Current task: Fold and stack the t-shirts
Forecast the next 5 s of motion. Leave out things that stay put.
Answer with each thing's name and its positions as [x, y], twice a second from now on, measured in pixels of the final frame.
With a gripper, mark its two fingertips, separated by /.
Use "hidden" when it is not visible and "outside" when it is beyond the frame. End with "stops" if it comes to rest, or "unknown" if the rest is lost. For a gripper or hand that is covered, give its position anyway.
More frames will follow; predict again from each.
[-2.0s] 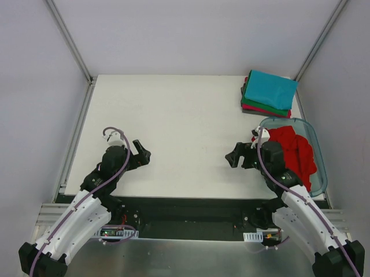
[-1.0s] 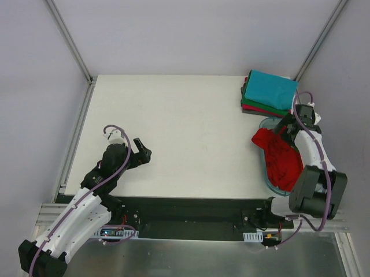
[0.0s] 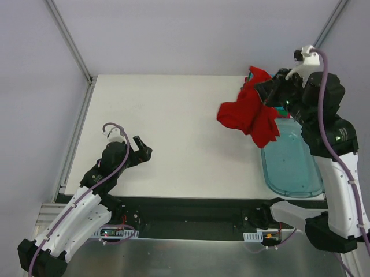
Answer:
red t-shirt: [250, 111] [178, 122] [175, 156] [175, 156] [175, 156] [175, 154] [171, 135] [174, 144] [176, 147] [178, 156] [179, 160]
robot's left gripper: [132, 154]/[150, 149] [127, 157]/[145, 149] [120, 164]/[136, 151] [124, 155]/[134, 144] [131, 143]/[134, 140] [130, 143]/[130, 142] [97, 98]/[98, 98] [39, 101]/[40, 101] [88, 61]/[88, 61] [112, 116]/[129, 108] [122, 129]/[138, 119]
robot's right gripper: [257, 85]/[257, 85] [211, 101]/[220, 100] [206, 136]/[223, 130] [149, 146]/[160, 138] [158, 146]/[160, 145] [179, 133]/[179, 133] [242, 100]/[242, 100] [305, 104]/[305, 104] [263, 60]/[263, 60] [210, 105]/[226, 102] [211, 124]/[228, 124]

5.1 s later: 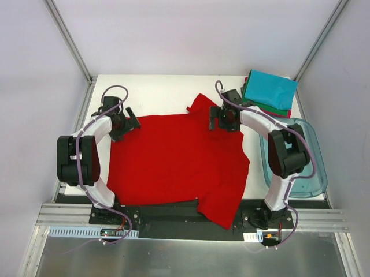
red t-shirt: [179, 160] [179, 143] [178, 133] [178, 133] [178, 133] [178, 133] [178, 133] [178, 135] [177, 138] [176, 130] [176, 127]
robot's left gripper: [124, 138]/[140, 128] [128, 120]/[143, 111] [126, 111]/[141, 102] [99, 164]/[114, 148] [107, 172]/[114, 161] [110, 161]/[111, 159] [111, 161]/[111, 160] [110, 162]/[110, 161] [108, 163]/[108, 162] [112, 141]/[112, 140] [113, 128]/[113, 127]
robot's right gripper: [210, 130]/[227, 131] [211, 120]/[227, 124] [207, 112]/[224, 113] [204, 151]/[222, 144] [205, 165]/[222, 158] [201, 179]/[217, 169] [202, 200]/[212, 188] [211, 193]/[211, 193] [213, 190]/[213, 190] [215, 154]/[215, 154] [218, 132]/[218, 132]

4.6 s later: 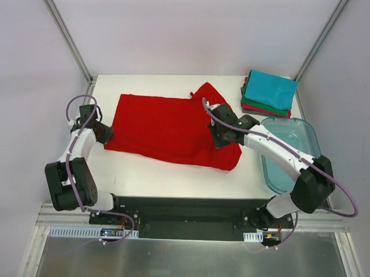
red t-shirt: [176, 128] [176, 126] [175, 125] [175, 125] [174, 123] [175, 125] [176, 131] [178, 143] [179, 148] stops
robot's left gripper: [112, 137]/[112, 136] [112, 130]/[116, 123] [109, 130]/[121, 114] [121, 134]/[134, 121] [120, 137]/[134, 124] [123, 129]/[136, 116] [123, 142]/[137, 130] [119, 164]/[133, 149] [107, 125]/[122, 112] [108, 119]/[119, 111] [113, 121]/[118, 118]
robot's right gripper: [217, 144]/[217, 144] [219, 127]/[220, 127] [211, 134]/[229, 130] [190, 142]/[205, 144] [180, 117]/[195, 118] [193, 132]/[209, 131] [208, 157]/[225, 157] [216, 173]/[234, 173] [204, 111]/[222, 110] [197, 97]/[213, 96] [196, 98]/[211, 100]

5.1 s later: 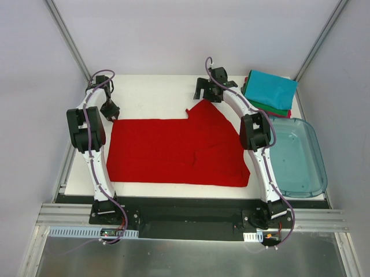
red t-shirt: [179, 148] [179, 148] [179, 150] [177, 156] [176, 161] [176, 162] [176, 162] [175, 158] [184, 147] stops
robot's left gripper: [114, 121]/[117, 119] [117, 121]/[118, 121] [118, 126]/[119, 126] [115, 136]/[116, 135] [109, 138]/[109, 138] [100, 145]/[112, 135] [112, 138]/[127, 123] [128, 156]/[142, 144] [163, 177]/[180, 168] [152, 167]/[170, 160] [142, 179]/[161, 172]
robot's right gripper: [195, 99]/[210, 101] [203, 106]/[203, 106] [206, 112]/[206, 112] [210, 130]/[210, 130] [215, 147]/[215, 147] [213, 176]/[217, 173] [208, 169]/[224, 164] [208, 153]/[226, 157] [189, 100]/[202, 104] [191, 113]/[208, 110] [186, 161]/[203, 156]

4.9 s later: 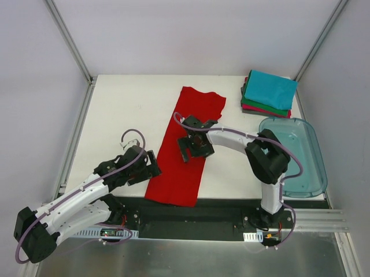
red t-shirt: [185, 146] [195, 141] [198, 140] [198, 140] [198, 140] [199, 137] [199, 135] [199, 127] stops
robot's left gripper: [141, 178]/[160, 171] [148, 182]/[166, 176] [167, 189]/[178, 187] [178, 194]/[180, 194] [179, 193]/[180, 193] [176, 193]/[177, 193] [178, 171]/[178, 171] [177, 137]/[178, 137] [175, 128]/[184, 125] [162, 143]/[178, 137] [173, 158]/[180, 156]
robot's right gripper: [187, 162]/[204, 157] [195, 145]/[212, 142] [211, 165]/[230, 165] [214, 180]/[231, 182] [220, 189]/[224, 189] [218, 203]/[218, 203] [218, 176]/[218, 176] [218, 141]/[218, 141] [217, 130]/[220, 130] [206, 143]/[222, 143] [214, 159]/[228, 162]

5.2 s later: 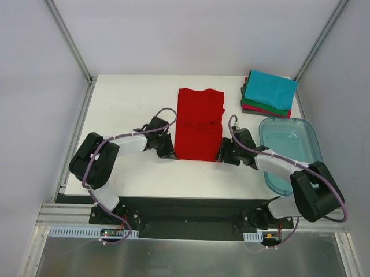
red t-shirt: [199, 125] [199, 129] [198, 149] [199, 148] [199, 144] [199, 144] [198, 142] [195, 136] [207, 116] [223, 99] [238, 82]
robot's left gripper: [176, 157]/[177, 157] [175, 162]/[175, 162] [169, 166]/[170, 166] [176, 134]/[177, 134] [176, 122]/[180, 121] [162, 127]/[180, 122] [161, 140]/[178, 135] [149, 138]/[167, 132] [140, 137]/[158, 130] [138, 138]/[156, 132] [136, 138]/[154, 132]
robot's right gripper: [215, 158]/[224, 161] [220, 166]/[220, 166] [222, 179]/[222, 179] [230, 150]/[230, 150] [228, 129]/[230, 129] [220, 138]/[234, 141] [216, 149]/[226, 151] [212, 137]/[212, 137] [223, 101]/[223, 101] [237, 88]/[237, 88] [248, 72]/[248, 72]

